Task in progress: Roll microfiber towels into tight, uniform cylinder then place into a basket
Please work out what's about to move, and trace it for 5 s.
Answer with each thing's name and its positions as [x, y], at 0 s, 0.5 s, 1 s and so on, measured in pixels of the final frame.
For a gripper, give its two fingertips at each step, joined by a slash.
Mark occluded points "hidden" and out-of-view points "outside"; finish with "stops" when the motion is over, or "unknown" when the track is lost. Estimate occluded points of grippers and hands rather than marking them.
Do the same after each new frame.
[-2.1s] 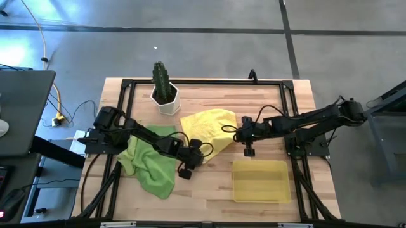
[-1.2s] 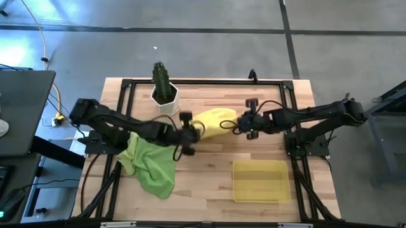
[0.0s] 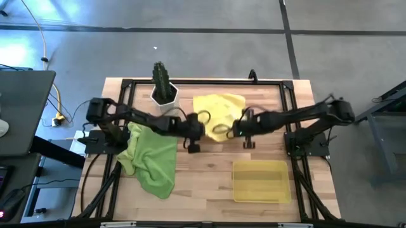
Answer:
yellow microfiber towel: [219, 117] [218, 123] [216, 129] [216, 130] [216, 127] [218, 125] stops
robot's left gripper: [205, 135]/[205, 135] [199, 145]/[199, 145] [194, 150]/[194, 150] [191, 126]/[191, 126] [191, 120]/[192, 120] [195, 111]/[195, 111] [196, 109]/[196, 109] [196, 110]/[196, 110] [194, 109]/[194, 109] [194, 111]/[194, 111] [191, 108]/[194, 112]
robot's right gripper: [241, 130]/[241, 130] [241, 143]/[241, 143] [239, 156]/[239, 156] [238, 134]/[238, 134] [236, 127]/[236, 127] [238, 118]/[238, 118] [239, 115]/[239, 115] [241, 116]/[240, 114] [242, 117]/[241, 113] [236, 125]/[236, 121] [236, 128]/[237, 125]

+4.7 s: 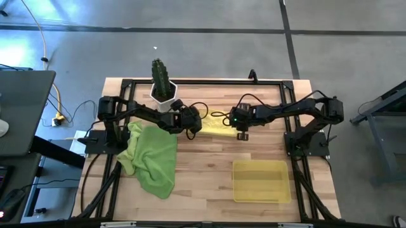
yellow microfiber towel: [219, 123] [219, 123] [219, 124] [223, 130] [220, 130] [220, 129] [223, 132] stops
robot's left gripper: [192, 109]/[193, 110] [199, 113]/[201, 117] [194, 123]/[196, 127] [201, 136]/[203, 139] [200, 117]/[202, 121] [193, 124]/[195, 128] [201, 141]/[202, 145] [209, 133]/[209, 137] [200, 140]/[201, 145] [207, 134]/[208, 139] [207, 136]/[208, 141]
robot's right gripper: [236, 125]/[237, 122] [237, 129]/[238, 125] [238, 123]/[238, 120] [230, 106]/[231, 102] [241, 129]/[243, 126] [245, 130]/[247, 127] [236, 104]/[238, 101] [238, 122]/[240, 119] [240, 123]/[243, 121] [236, 107]/[238, 105] [239, 119]/[241, 116]

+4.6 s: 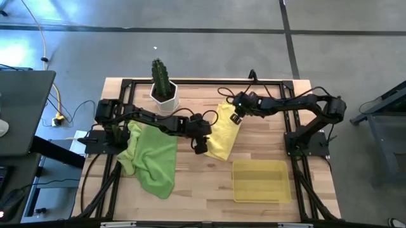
robot's left gripper: [208, 133]/[209, 138] [208, 140]/[208, 144] [211, 142]/[212, 147] [214, 141]/[215, 146] [214, 144]/[214, 148] [212, 134]/[214, 138] [215, 145]/[214, 150] [213, 140]/[213, 144] [210, 132]/[211, 137] [207, 141]/[206, 146] [207, 142]/[203, 146]
robot's right gripper: [236, 110]/[238, 107] [239, 118]/[241, 115] [233, 108]/[235, 105] [236, 114]/[238, 111] [236, 120]/[238, 117] [236, 109]/[238, 106] [239, 123]/[241, 121] [231, 116]/[233, 113] [231, 111]/[232, 108] [231, 130]/[230, 124] [231, 141]/[228, 135]

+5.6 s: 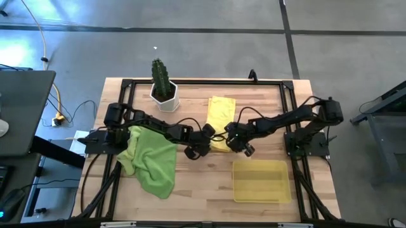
yellow microfiber towel: [220, 124] [220, 124] [218, 124] [215, 125] [215, 123] [215, 121] [213, 121] [212, 120] [211, 122] stops
robot's left gripper: [210, 142]/[207, 145] [210, 142]/[207, 146] [208, 147]/[208, 148] [209, 149]/[209, 149] [209, 142]/[209, 143] [208, 140]/[208, 140] [209, 145]/[209, 145] [205, 139]/[206, 140] [210, 148]/[210, 149] [216, 144]/[216, 147] [220, 144]/[221, 151]
robot's right gripper: [232, 147]/[228, 142] [230, 147]/[228, 145] [229, 144]/[229, 144] [229, 144]/[229, 144] [229, 143]/[229, 143] [229, 139]/[229, 139] [230, 135]/[230, 135] [231, 131]/[231, 130] stops

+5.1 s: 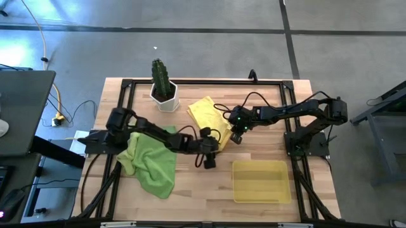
yellow microfiber towel: [211, 123] [211, 124] [211, 125] [210, 126] [209, 125] [209, 127] [209, 128] stops
robot's left gripper: [221, 145]/[222, 151] [219, 146]/[221, 152] [219, 146]/[220, 147] [222, 152]/[222, 152] [217, 144]/[217, 144] [221, 148]/[221, 148] [213, 147]/[213, 147] [211, 146]/[211, 146] [211, 148]/[211, 148] [215, 154]/[217, 155] [212, 151]/[214, 153]
robot's right gripper: [230, 131]/[230, 130] [231, 131]/[231, 130] [231, 131]/[231, 131] [232, 132]/[232, 131] [233, 130]/[233, 130] [230, 130]/[230, 129] [232, 132]/[232, 131] [226, 137]/[227, 136] [226, 141]/[226, 140] stops

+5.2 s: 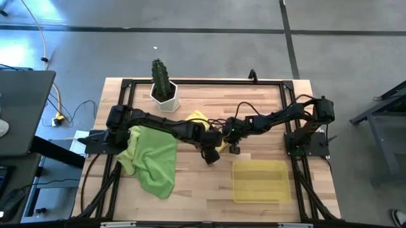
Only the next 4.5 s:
yellow microfiber towel: [206, 130] [207, 124] [208, 118] [208, 115] [207, 114] [207, 113] [206, 115] [205, 117] stops
robot's left gripper: [211, 142]/[212, 145] [194, 125]/[196, 128] [206, 134]/[207, 137] [201, 131]/[202, 135] [207, 135]/[207, 141] [212, 130]/[212, 136] [208, 131]/[208, 136] [206, 134]/[206, 137] [206, 136]/[206, 137] [207, 138]/[207, 139]
robot's right gripper: [225, 141]/[225, 140] [224, 128]/[224, 127] [224, 128]/[225, 127] [223, 127]/[224, 127] [223, 127]/[223, 126] [223, 127]/[223, 126] [223, 127]/[223, 126] [222, 126]/[222, 124] [223, 137]/[221, 133] [221, 135]/[219, 130]

